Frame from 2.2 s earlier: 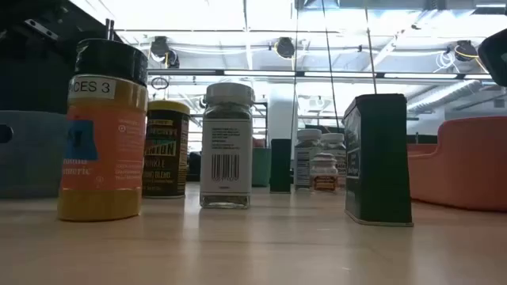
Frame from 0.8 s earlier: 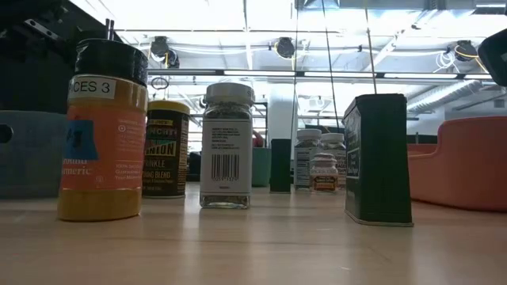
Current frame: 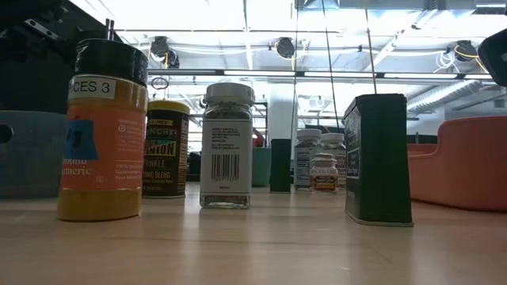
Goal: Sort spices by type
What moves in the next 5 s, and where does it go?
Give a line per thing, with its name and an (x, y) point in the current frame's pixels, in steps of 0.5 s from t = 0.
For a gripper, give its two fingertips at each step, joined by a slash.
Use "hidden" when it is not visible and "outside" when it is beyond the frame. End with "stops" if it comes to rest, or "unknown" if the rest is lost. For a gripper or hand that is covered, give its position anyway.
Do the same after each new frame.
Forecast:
robot's left gripper: (107, 39)/(63, 8) (107, 39)/(63, 8) (107, 39)/(63, 8) (107, 39)/(63, 8) (107, 39)/(63, 8) (107, 39)/(63, 8) (107, 39)/(63, 8) (107, 39)/(63, 8) outside outside (162, 7)/outside
robot's right gripper: outside outside outside outside outside outside outside outside outside/(423, 0) outside outside

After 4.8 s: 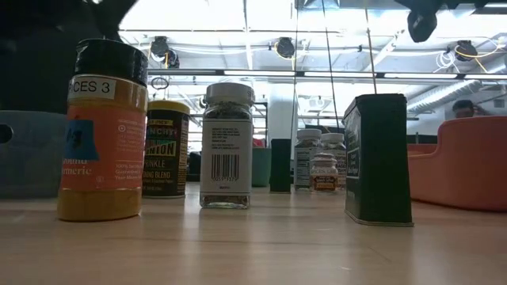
robot's left gripper: outside outside (171, 32)/outside (189, 33)/outside (185, 52)/(185, 31) (184, 56)/(187, 38) stops
robot's right gripper: outside outside/(386, 12) (392, 1)/(386, 13) outside/(379, 11) outside/(352, 8) (345, 35)/(339, 42) (322, 46)/(318, 52) (309, 72)/(307, 74) (304, 107)/(303, 110) (305, 118)/(305, 121) (304, 140)/(304, 141)

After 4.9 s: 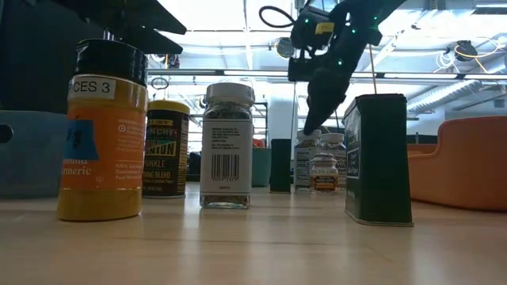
white-capped glass spice jar: (307, 160) (307, 160) (306, 142) (321, 80) (397, 65) (423, 123) (417, 135) (401, 135) hidden hidden hidden
orange plastic bin: (463, 165) (463, 165) (463, 165) (463, 165) (463, 165) (463, 165) (458, 164) (453, 164) stops
robot's right gripper: (304, 136)/(304, 137) (303, 142)/(303, 142) (302, 117)/(302, 119) (309, 61)/(311, 69) (404, 34)/(386, 49) (438, 100)/(412, 104) (412, 109)/(390, 110) (405, 109)/(383, 110) (394, 130)/(372, 127) (387, 124)/(366, 120) (341, 71)/(338, 77)

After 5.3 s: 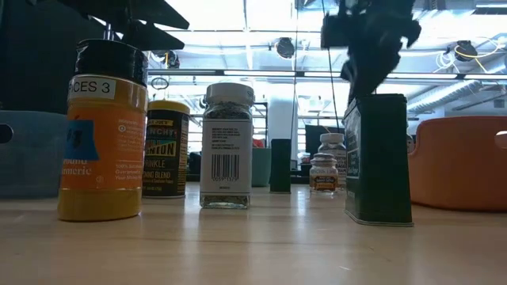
white-capped glass spice jar: hidden (401, 157) (415, 158) (422, 159) stops
robot's left gripper: (186, 50)/(190, 32) (186, 51)/(190, 33) (186, 51)/(190, 33) (185, 51)/(190, 34) (189, 47)/(193, 26) (207, 43)/(210, 16) (229, 24)/outside (168, 62)/(183, 49) (155, 104)/(170, 99) (155, 118)/(168, 116) (156, 123)/(170, 121)
robot's right gripper: (352, 116)/(352, 116) (374, 132)/(374, 132) (391, 134)/(391, 134) (397, 133)/(397, 133) (387, 108)/(387, 108) (338, 43)/(338, 43) (347, 7)/(347, 7) (351, 14)/(351, 14) stops

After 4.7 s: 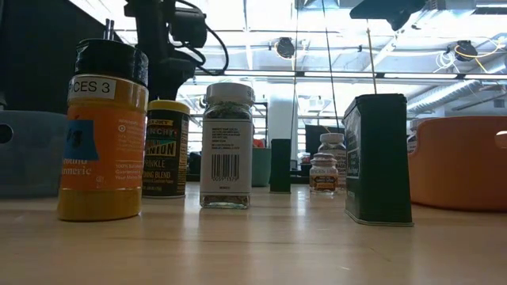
robot's left gripper: (155, 123)/(168, 121) (156, 123)/(170, 121) (157, 129)/(172, 130) (154, 138)/(169, 141) (152, 140)/(166, 143) (152, 150)/(166, 154) (152, 150)/(162, 153) (192, 101)/(202, 98) (221, 87)/(230, 84) (233, 113)/(237, 111) (242, 118)/(245, 117)
robot's right gripper: (351, 15)/(351, 15) (351, 15)/(351, 15) (351, 16)/(351, 16) (351, 16)/(351, 16) (351, 16)/(351, 16) (351, 16)/(351, 16) (351, 16)/(351, 16) (351, 16)/(351, 16) (364, 28)/(364, 28) (370, 39)/(370, 39) (370, 39)/(370, 39)

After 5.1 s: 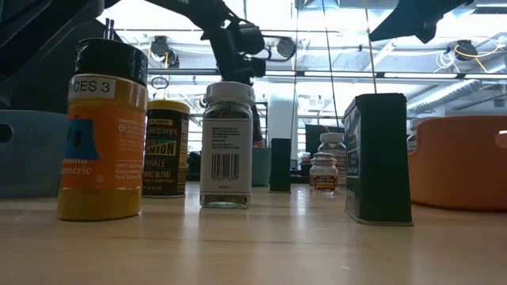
robot's left gripper: (242, 120)/(246, 119) (235, 123)/(240, 120) (225, 130)/(229, 129) (225, 143)/(230, 143) (226, 142)/(232, 143) (226, 142)/(233, 143) (223, 129)/(230, 129) (200, 87)/(208, 84) (175, 85)/(175, 78) (210, 76)/(205, 68) (238, 95)/(237, 91)

